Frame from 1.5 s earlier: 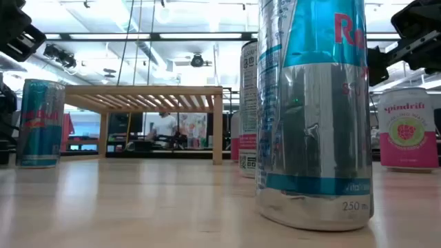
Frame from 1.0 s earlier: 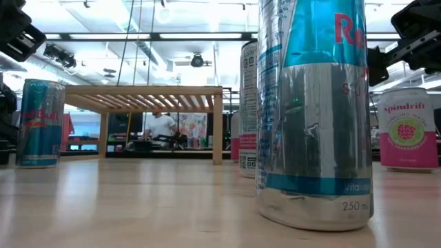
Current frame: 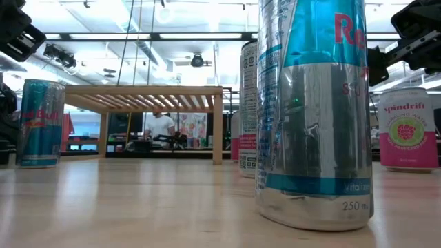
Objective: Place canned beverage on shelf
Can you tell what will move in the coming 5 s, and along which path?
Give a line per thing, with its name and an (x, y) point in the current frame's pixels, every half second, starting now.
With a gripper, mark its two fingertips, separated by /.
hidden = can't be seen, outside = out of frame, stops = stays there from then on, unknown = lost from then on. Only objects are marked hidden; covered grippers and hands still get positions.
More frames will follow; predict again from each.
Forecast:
robot's left gripper: outside outside outside (79, 14)/outside (92, 39)/(72, 18) (93, 39)/(76, 16) outside outside (48, 39)/(5, 13) (47, 68)/(15, 55) (50, 77)/(28, 63)

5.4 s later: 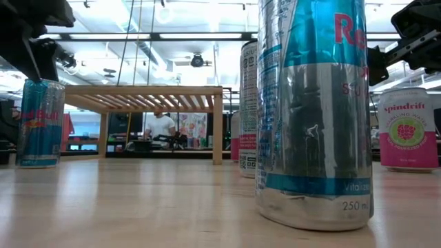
blue and silver Red Bull can: (41, 123) (41, 123) (41, 123) (42, 124) (36, 111) (68, 50) (96, 43) (117, 46) (120, 44) (117, 55) (115, 63)
robot's left gripper: (55, 87)/(35, 79) (56, 99)/(40, 94) (52, 109)/(31, 103) (57, 108)/(40, 103) (50, 100)/(33, 92) (76, 39)/(65, 27) (104, 36)/(96, 27) (125, 34)/(120, 26) (127, 35)/(124, 27) (123, 48)/(122, 43) (119, 61)/(121, 56)
robot's right gripper: (409, 12)/(355, 51) (409, 13)/(355, 51) (409, 13)/(355, 51) (409, 13)/(355, 51) (409, 13)/(355, 51) (409, 13)/(355, 51) (409, 13)/(355, 51) (405, 14)/(354, 52) outside/(341, 26) outside/(343, 18) outside/(343, 19)

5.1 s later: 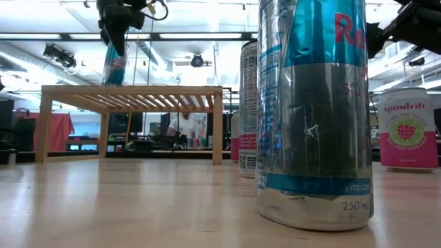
blue and silver Red Bull can: (115, 64) (123, 66) (121, 68) (116, 71) stops
robot's left gripper: (119, 60)/(121, 56) (124, 50)/(131, 46) (125, 62)/(132, 58) (118, 66)/(123, 62) (119, 69)/(122, 64) (120, 69)/(123, 65) (120, 69)/(122, 65) (121, 69)/(124, 64) (126, 57)/(130, 54) (133, 27)/(136, 14) (133, 6)/outside
robot's right gripper: outside/(342, 20) outside/(339, 26) outside/(339, 27) outside/(339, 27) outside/(339, 27) outside/(339, 27) outside/(338, 28) outside/(338, 28) outside/(338, 29) outside/(334, 23) outside

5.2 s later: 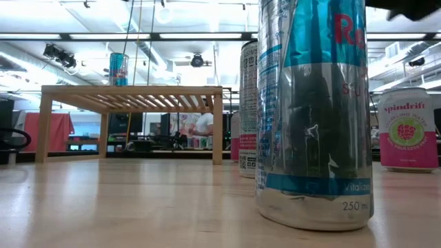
robot's left gripper: (128, 1)/outside outside (127, 15)/(133, 2) (114, 21)/(124, 15) (100, 24)/(111, 23) (96, 25)/(108, 24) (96, 26)/(106, 24) (97, 39)/(106, 37) (107, 45)/(118, 45) (109, 52)/(121, 53) (112, 62)/(125, 63)
robot's right gripper: outside outside outside/(222, 6) outside/(198, 14) (164, 9)/(170, 24) (142, 25)/(149, 38) (136, 37)/(143, 49) (140, 34)/(147, 46) (152, 10)/(157, 24) outside/(164, 5) outside/(164, 8)

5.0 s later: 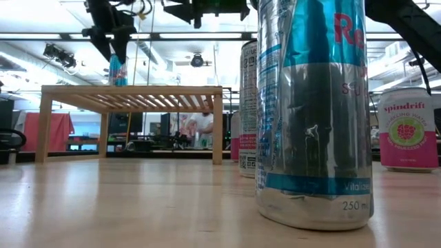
robot's left gripper: (112, 62)/(125, 63) (111, 65)/(122, 66) (110, 64)/(122, 64) (110, 64)/(122, 64) (111, 63)/(123, 64) (111, 60)/(122, 61) (111, 56)/(122, 56) (112, 46)/(123, 46) (110, 27)/(121, 25) stops
robot's right gripper: outside/(164, 8) outside/(164, 8) outside/(164, 10) outside/(164, 12) outside/(165, 12) (162, 0)/(166, 14) outside/(173, 10) outside outside outside outside

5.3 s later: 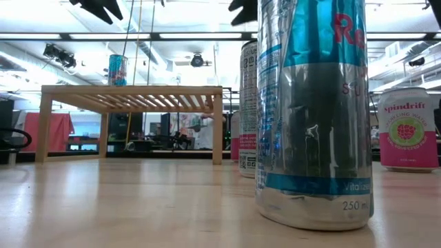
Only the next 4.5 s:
robot's left gripper: (113, 24)/(123, 20) (123, 20)/(128, 11) stops
robot's right gripper: (228, 11)/(231, 26) (238, 70)/(241, 78) (239, 96)/(242, 101) (240, 109)/(244, 114) (236, 111)/(241, 115) (238, 115)/(243, 119) (238, 115)/(242, 118) (239, 114)/(243, 119) (238, 114)/(242, 120) (241, 116)/(244, 121)

